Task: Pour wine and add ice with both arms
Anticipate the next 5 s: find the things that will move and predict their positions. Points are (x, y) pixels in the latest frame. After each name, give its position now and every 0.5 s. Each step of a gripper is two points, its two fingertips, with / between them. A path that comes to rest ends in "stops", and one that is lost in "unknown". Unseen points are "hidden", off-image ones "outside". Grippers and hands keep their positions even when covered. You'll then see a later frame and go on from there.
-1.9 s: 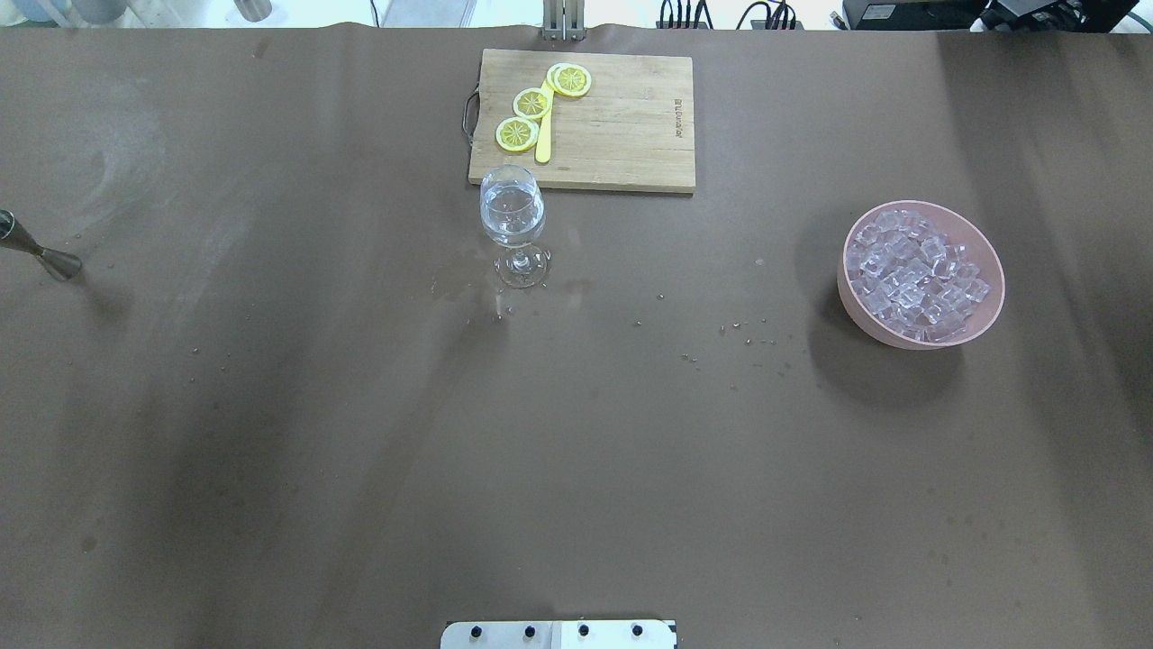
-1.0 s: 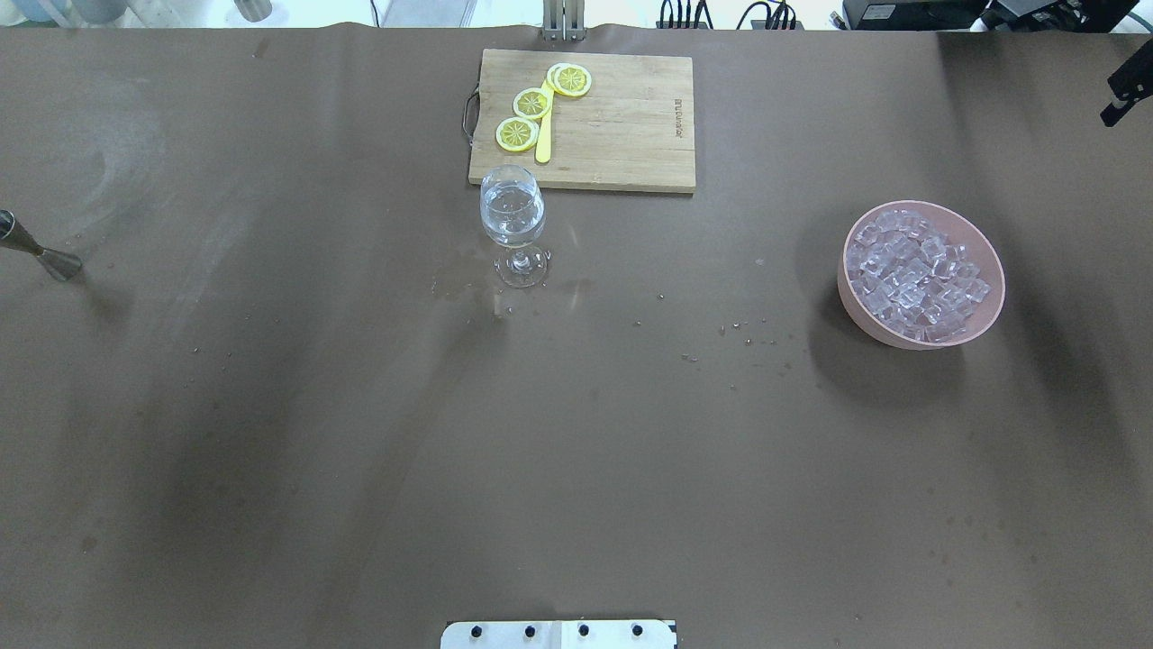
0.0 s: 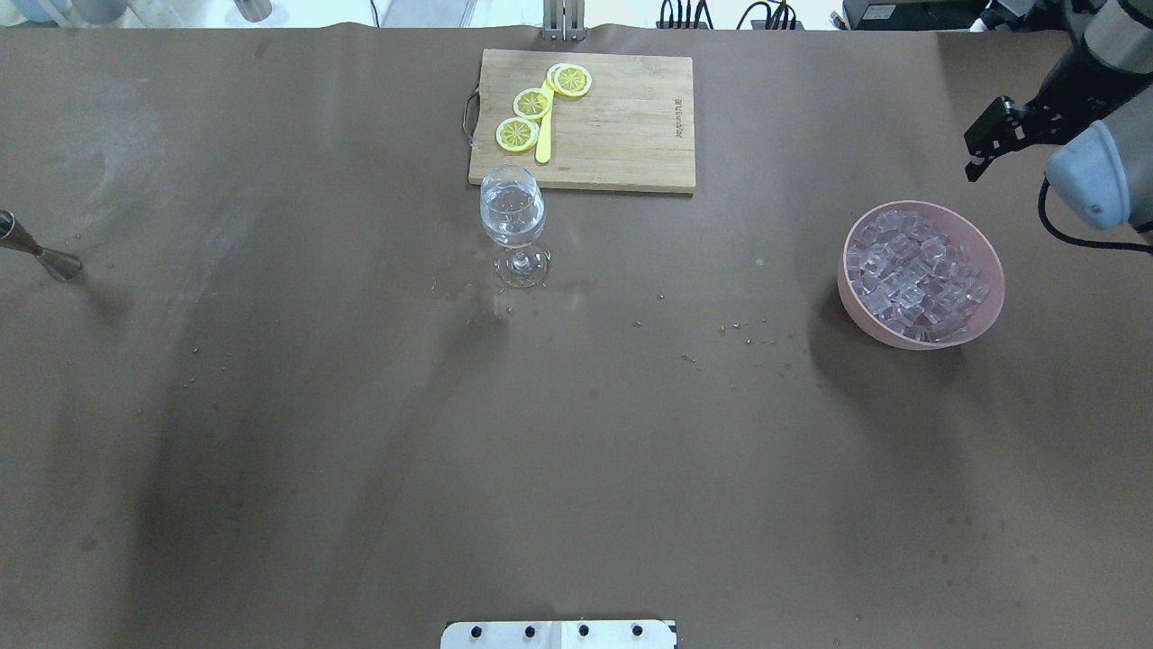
robot's left gripper: outside outside outside outside outside/(9, 236) outside/(25, 250) outside/(46, 257) outside/(54, 248) outside/(58, 243) (2, 253)/(65, 247) (10, 251)/(70, 246)
robot's right gripper: (952, 201)/(1027, 204) (924, 265)/(995, 265) (913, 302)/(958, 298) (897, 314)/(937, 306) (897, 313)/(934, 305) (909, 306)/(919, 304) (917, 295)/(917, 295) (912, 298)/(930, 294) (901, 303)/(946, 293) (905, 305)/(935, 298) (905, 307)/(932, 301)

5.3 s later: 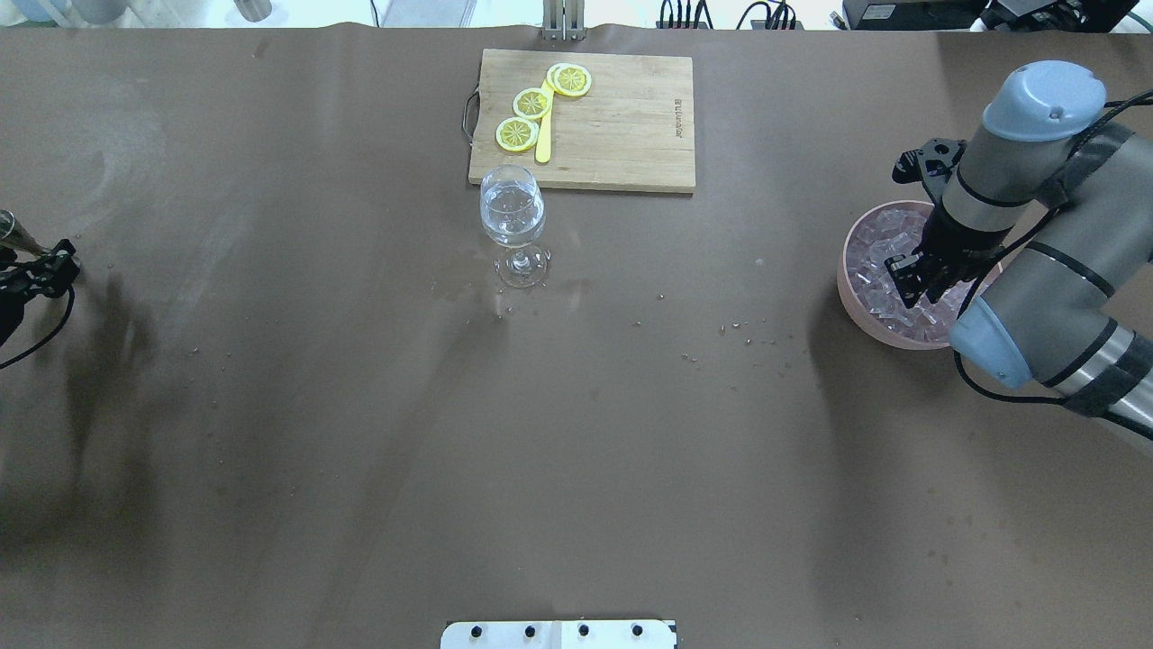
steel jigger: (34, 247) (34, 247) (34, 247) (33, 246) (33, 245) (34, 241) (42, 231) (85, 180) (136, 122) (298, 100) (344, 125)
clear ice cube: (917, 294) (917, 294) (914, 281) (924, 259) (937, 236) (941, 216) (942, 205) (939, 194) (937, 191) stops
robot's left gripper: (12, 250)/(70, 245) (19, 247)/(68, 243) (26, 243)/(69, 240) (28, 242)/(62, 238) (29, 241)/(55, 238) (36, 238)/(51, 237) (46, 227)/(61, 226) (83, 185)/(99, 184) (145, 121)/(164, 123) (299, 95)/(319, 99) (353, 137)/(372, 141)
robot's right gripper: (906, 307)/(931, 301) (907, 306)/(926, 301) (903, 285)/(922, 281) (918, 265)/(939, 261) (922, 242)/(943, 239) (927, 223)/(948, 220) (927, 210)/(949, 208) (923, 200)/(945, 198) (922, 198)/(944, 196) (921, 195)/(943, 193) (927, 189)/(950, 187)

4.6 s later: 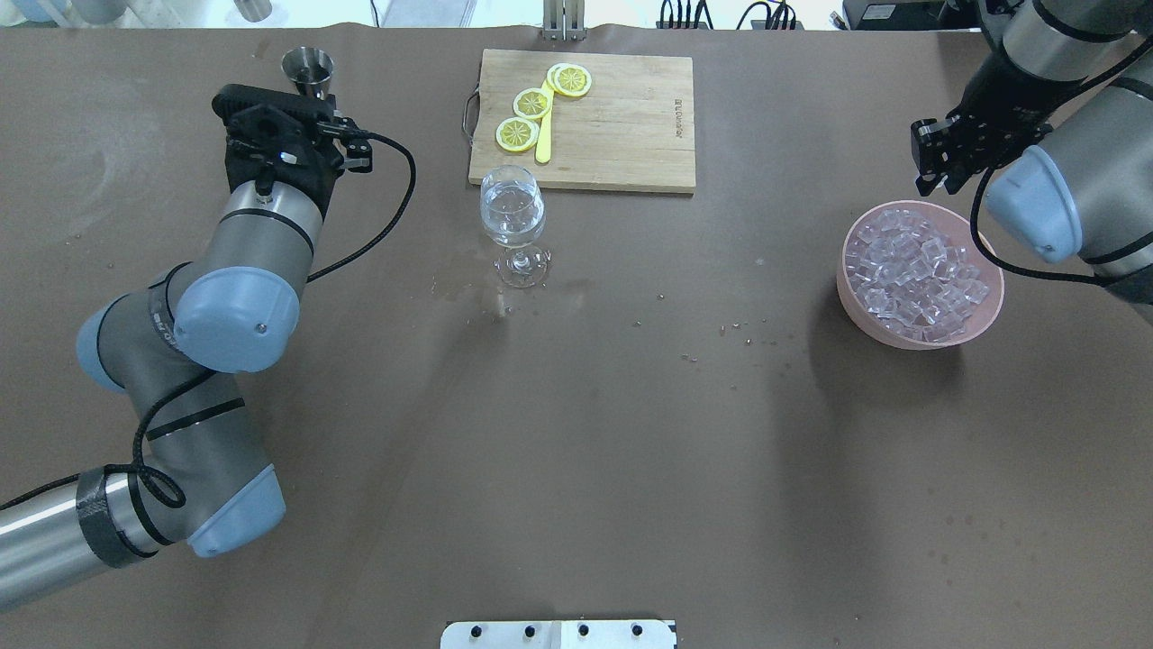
steel jigger: (317, 101) (348, 129) (385, 150) (416, 167) (427, 172) (437, 175) (434, 177) (433, 180) stops
robot's left gripper: (309, 99)/(329, 102) (360, 144)/(379, 148) (374, 167)/(393, 172) (395, 165)/(414, 172) (410, 169)/(428, 176) (424, 173)/(440, 180) stops

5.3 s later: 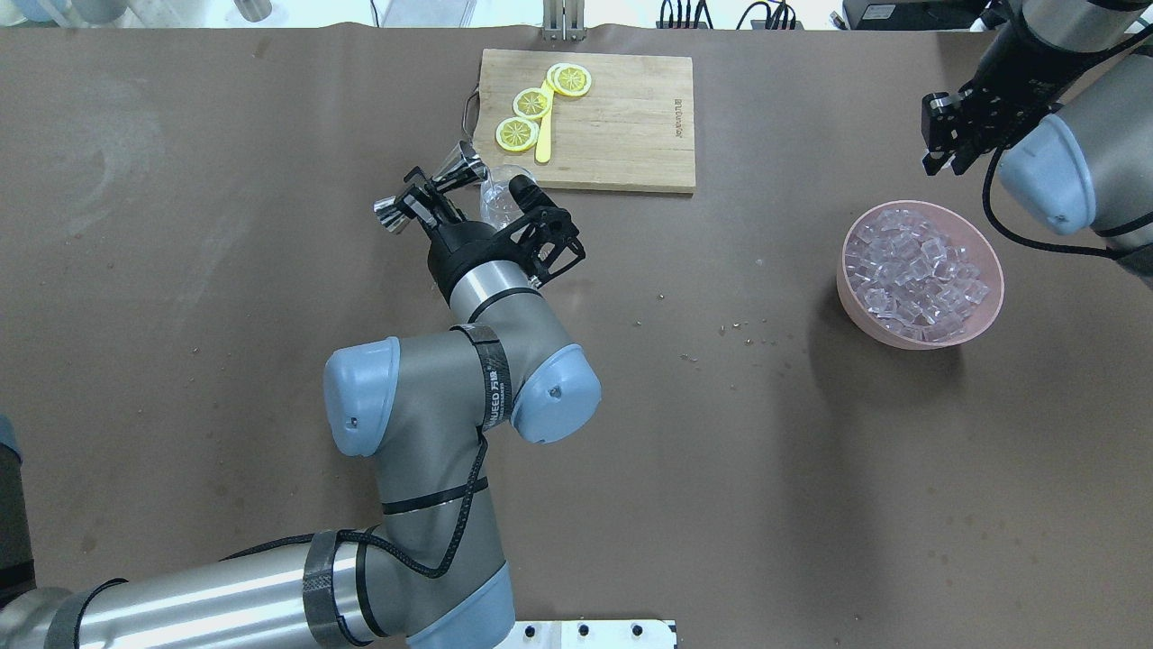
steel jigger: (431, 189) (431, 188) (445, 173) (419, 147) (288, 112) (101, 104) (28, 153) (7, 200) (7, 222) (11, 236) (15, 237)
clear ice cube: (944, 166) (944, 164) (942, 164) (940, 161) (898, 150) (776, 159) (607, 177) (506, 158) (492, 159) (497, 166) (507, 169)
robot's left gripper: (414, 176)/(426, 186) (416, 172)/(427, 183) (431, 161)/(444, 171) (396, 146)/(413, 153) (279, 114)/(298, 117) (115, 104)/(134, 105) (36, 146)/(52, 145) outside outside/(3, 213) (11, 225)/(26, 226) (18, 226)/(34, 227)
robot's right gripper: (928, 174)/(951, 173) (928, 171)/(951, 170) (926, 170)/(949, 169) (924, 168)/(946, 168) (883, 156)/(906, 157) (763, 169)/(787, 173) (600, 190)/(623, 195) (485, 167)/(507, 173) (485, 174)/(507, 180) (494, 177)/(516, 183) (508, 177)/(530, 184)

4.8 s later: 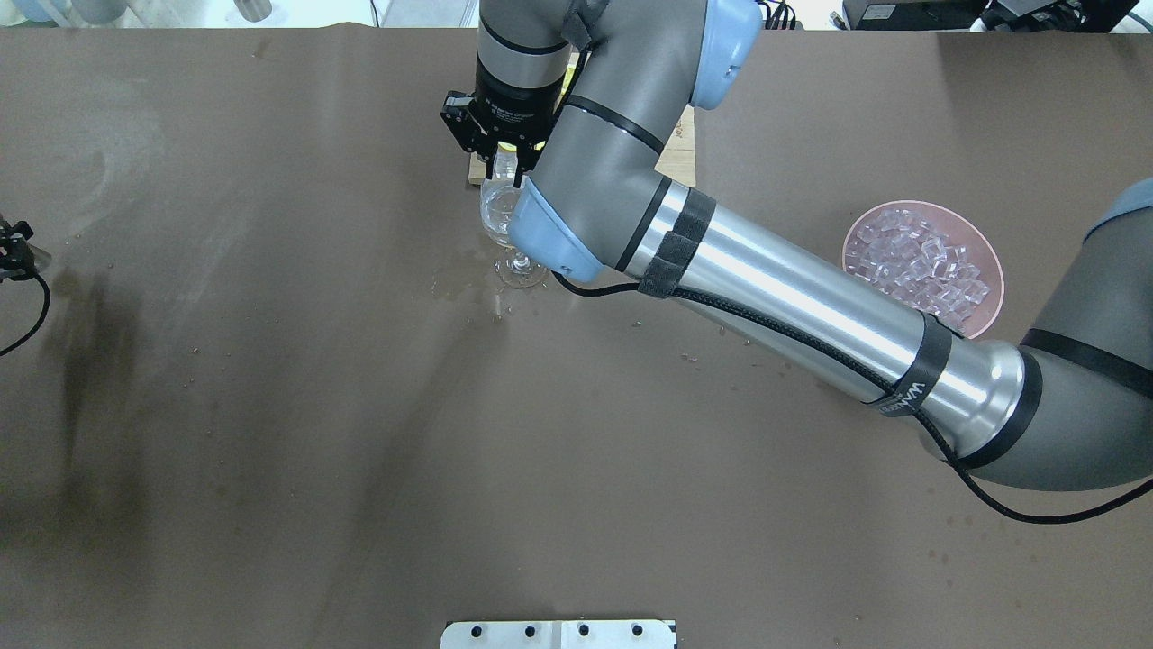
steel jigger: (11, 236) (24, 239) (32, 247) (28, 255) stops
clear ice cube: (504, 168) (511, 173) (507, 180) (511, 199) (513, 211) stops
robot's left gripper: (16, 227)/(31, 227) (27, 232)/(42, 232) (34, 242)/(49, 242) (34, 242)/(49, 242) (9, 245)/(67, 247) outside/(60, 248) outside/(37, 234) outside/(19, 199) outside outside outside
robot's right gripper: (507, 177)/(529, 184) (506, 181)/(528, 188) (499, 189)/(521, 196) (479, 180)/(542, 199) (526, 147)/(602, 166) (685, 113)/(757, 127) (885, 94)/(957, 99) (1047, 104)/(1119, 101) outside outside outside

